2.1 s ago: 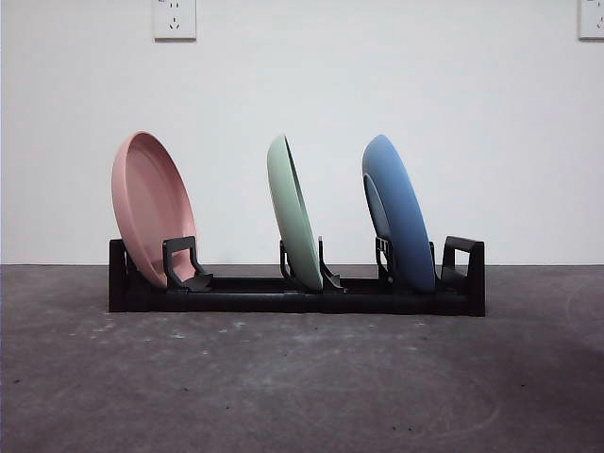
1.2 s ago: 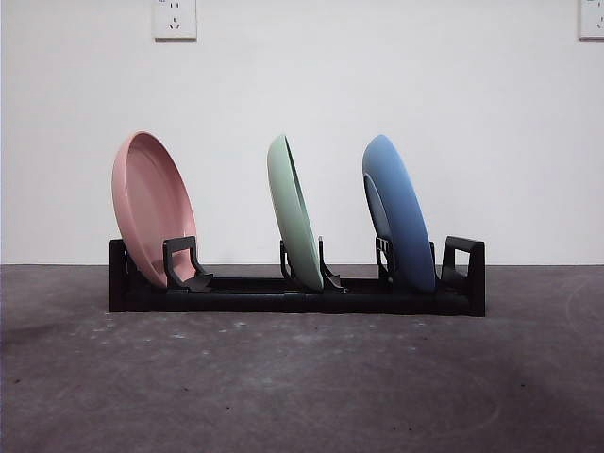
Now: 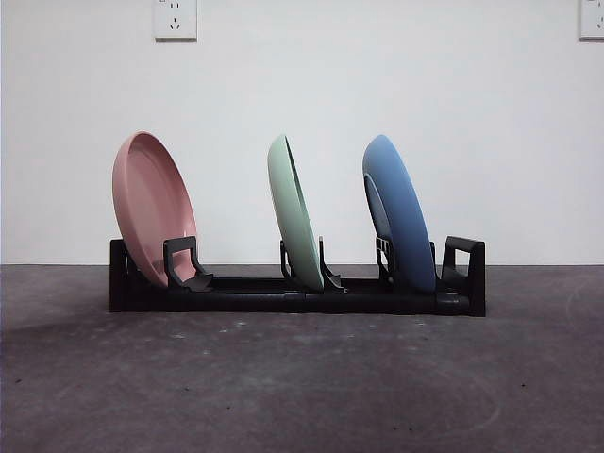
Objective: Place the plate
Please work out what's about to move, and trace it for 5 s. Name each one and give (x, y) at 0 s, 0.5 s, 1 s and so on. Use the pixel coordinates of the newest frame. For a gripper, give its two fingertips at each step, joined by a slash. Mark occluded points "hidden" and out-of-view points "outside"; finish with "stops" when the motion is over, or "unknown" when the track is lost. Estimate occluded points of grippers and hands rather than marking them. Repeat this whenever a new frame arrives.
blue plate: (398, 213) (398, 213) (398, 213) (398, 213) (398, 213) (398, 213) (397, 213) (403, 173) (420, 81) (470, 57) (459, 167)
right gripper: outside outside (531, 0)/(560, 32) (460, 15)/(500, 76) (370, 54)/(417, 120) (352, 130)/(392, 164) (366, 150)/(380, 153) (377, 103)/(392, 104) (391, 13)/(406, 11) outside (398, 92)/(420, 83)

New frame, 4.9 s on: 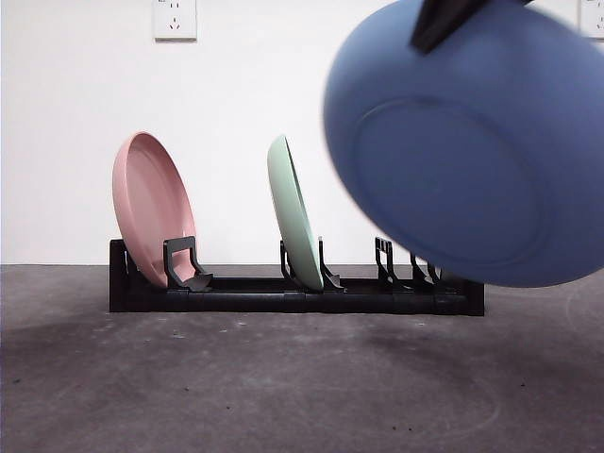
blue plate: (474, 142) (403, 266) (382, 332) (371, 377) stops
left gripper: outside outside outside outside outside (9, 82)/(97, 44) (58, 80)/(131, 99) (105, 109)/(160, 140) (122, 119)/(163, 147) (120, 124)/(156, 148) (119, 133)/(147, 154)
right gripper: (419, 49)/(442, 42) (318, 258)/(336, 241) (286, 351)/(303, 332) (199, 359)/(294, 300) outside outside outside outside outside outside outside

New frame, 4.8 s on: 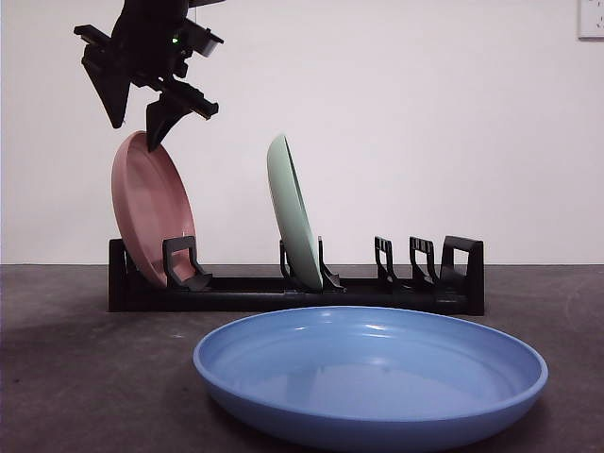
pink plate: (154, 210) (154, 210) (150, 191) (158, 155) (144, 105) (166, 41) (194, 7) (210, 47) (257, 162) (338, 282) (365, 304)
left gripper: (116, 128)/(150, 152) (124, 142)/(142, 157) (128, 122)/(140, 136) (131, 85)/(141, 100) (113, 34)/(123, 51) outside outside outside (117, 143)/(137, 132) (208, 261)/(231, 255) (229, 278)/(252, 275)

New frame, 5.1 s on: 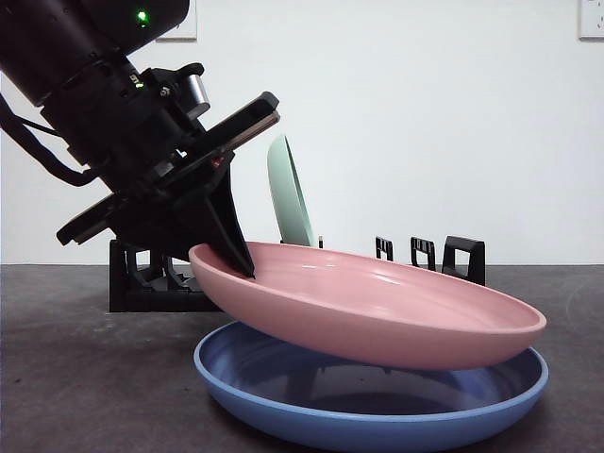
pink plate: (367, 306) (367, 356) stops
left gripper: (231, 279)/(254, 276) (216, 291)/(305, 245) (221, 227)/(328, 160) (146, 66)/(250, 25) outside outside outside outside outside outside outside
right gripper: outside outside outside outside outside outside (272, 0)/(317, 59) (262, 38)/(306, 91) (263, 93)/(305, 139) (261, 127)/(289, 152) (266, 140)/(283, 148)

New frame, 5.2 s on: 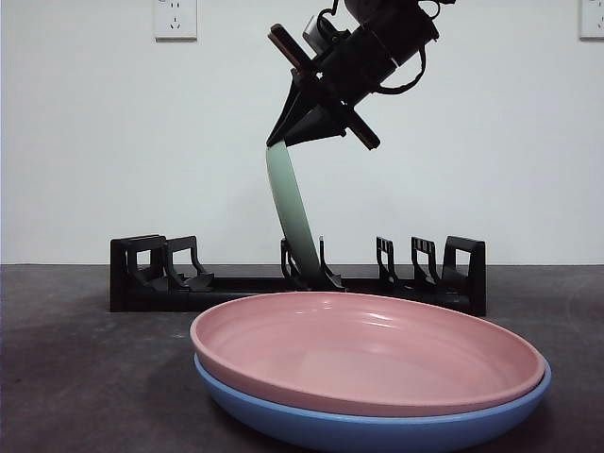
green plate: (293, 211) (304, 132) (336, 59) (372, 61) (410, 102) (413, 210) (399, 304) (368, 333) (373, 344) stops
right gripper: (267, 144)/(281, 146) (273, 66)/(287, 63) outside outside outside (326, 176)/(345, 161) (305, 306)/(323, 286) (261, 290)/(297, 274) (232, 146)/(333, 140) outside outside

